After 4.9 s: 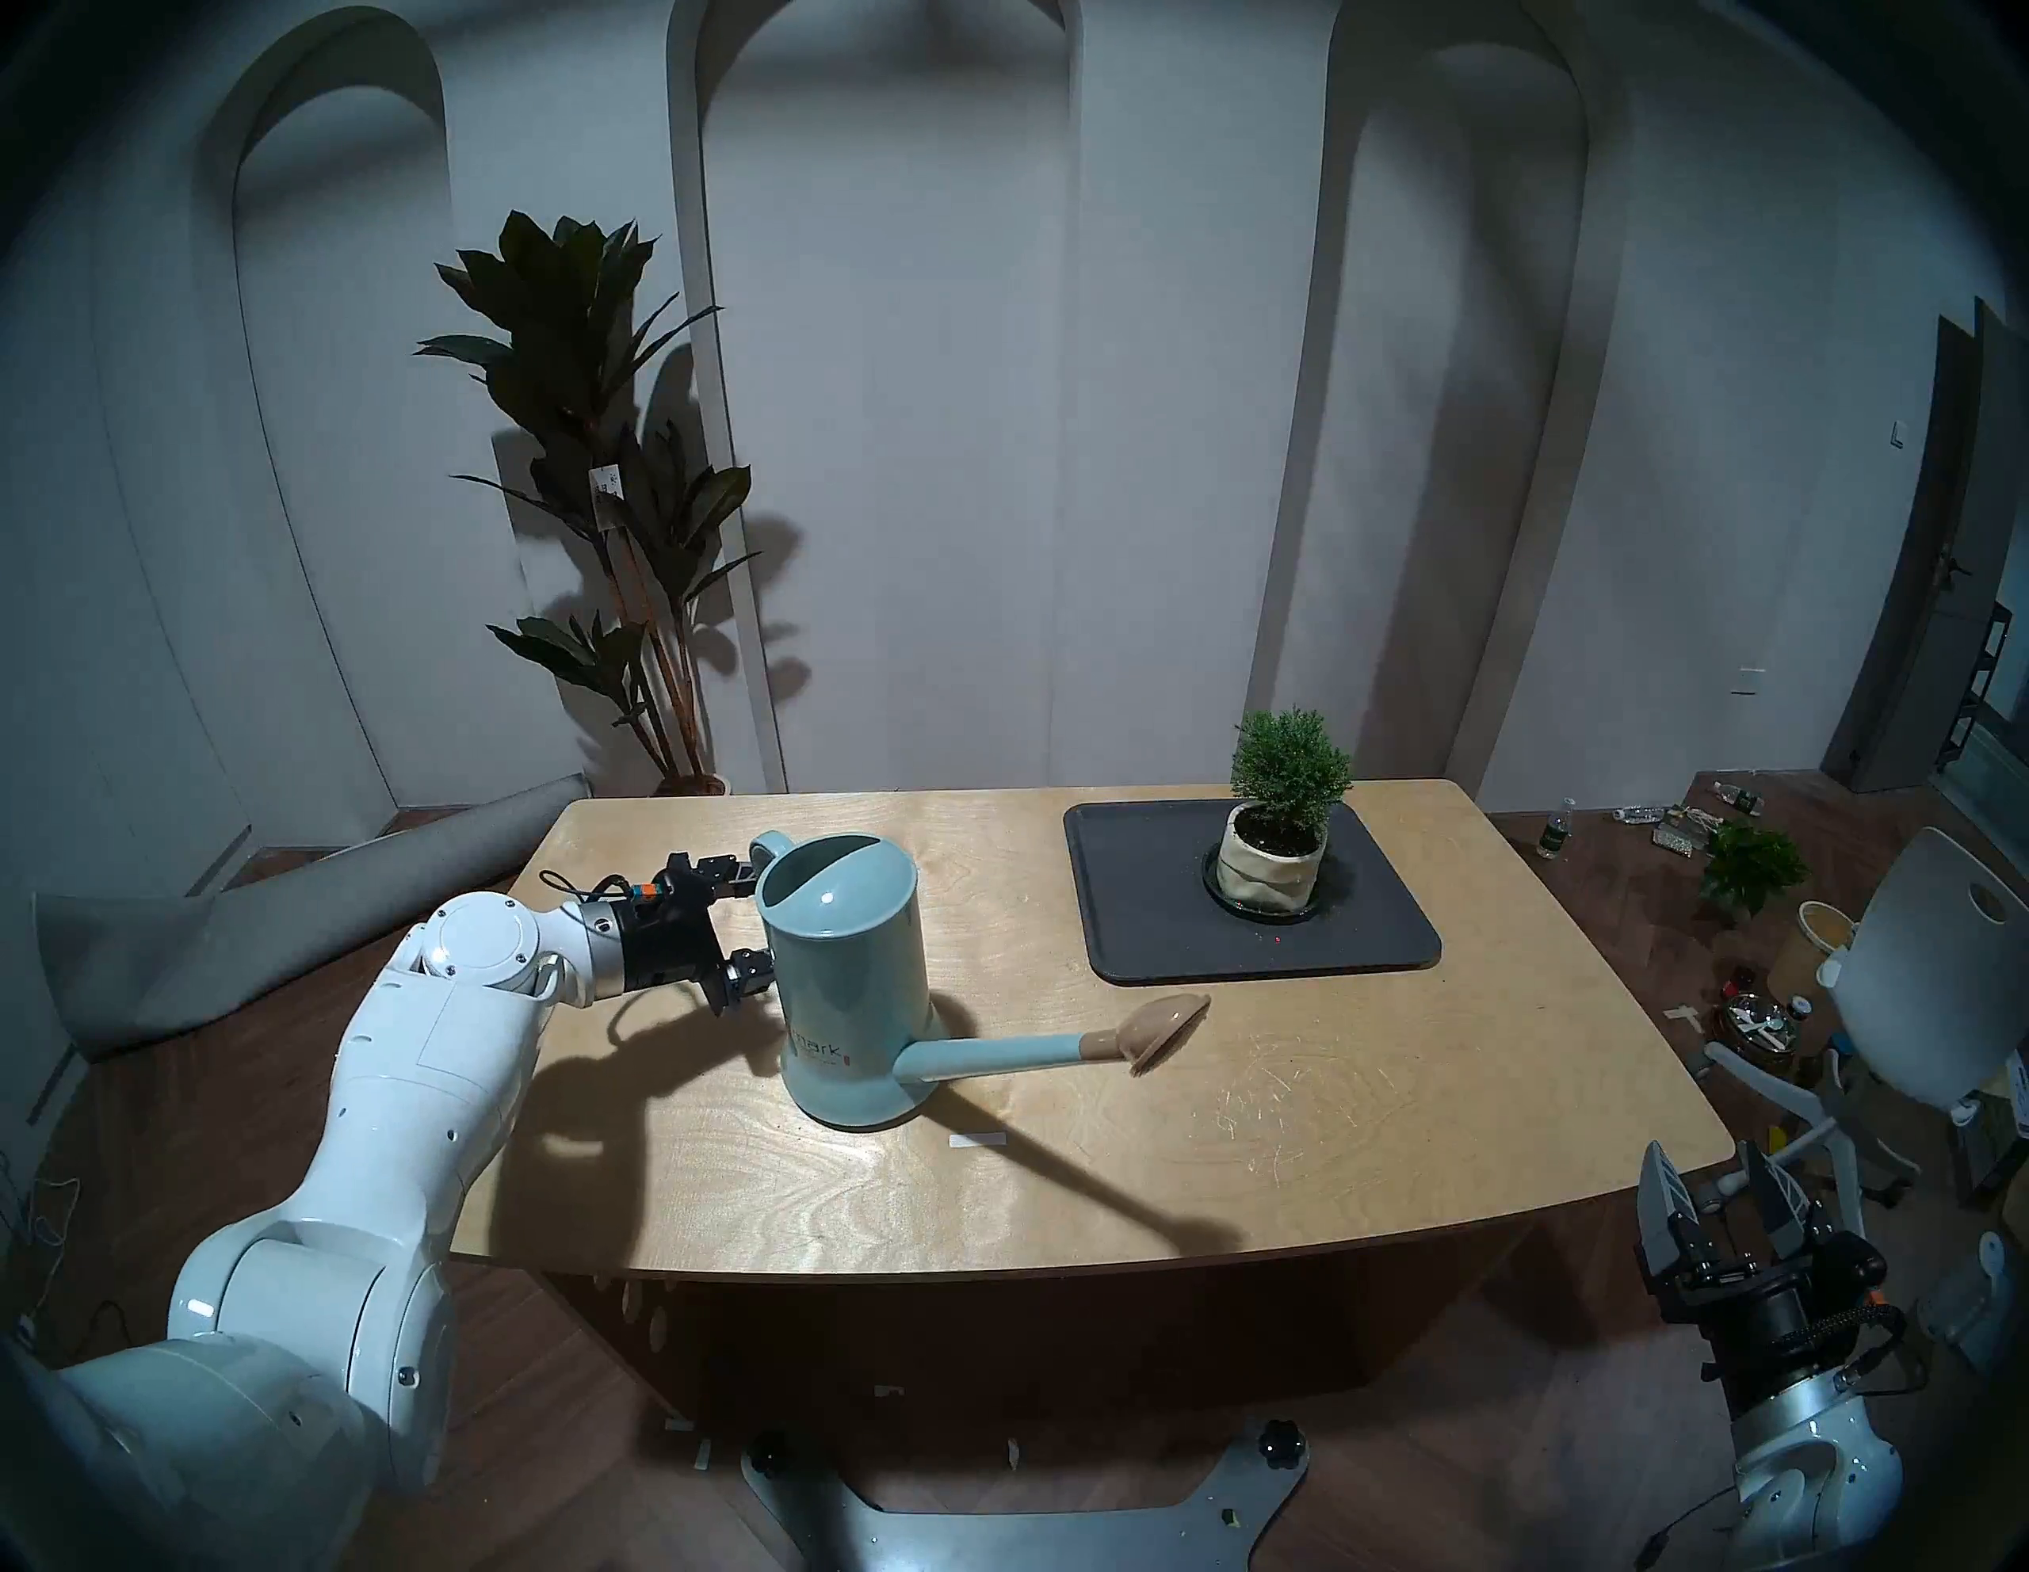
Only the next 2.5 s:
robot's left gripper: (791, 886)/(815, 941) (739, 887)/(758, 938) (679, 889)/(694, 940) (551, 832)/(576, 881) (449, 766)/(504, 780) (360, 785)/(423, 774)

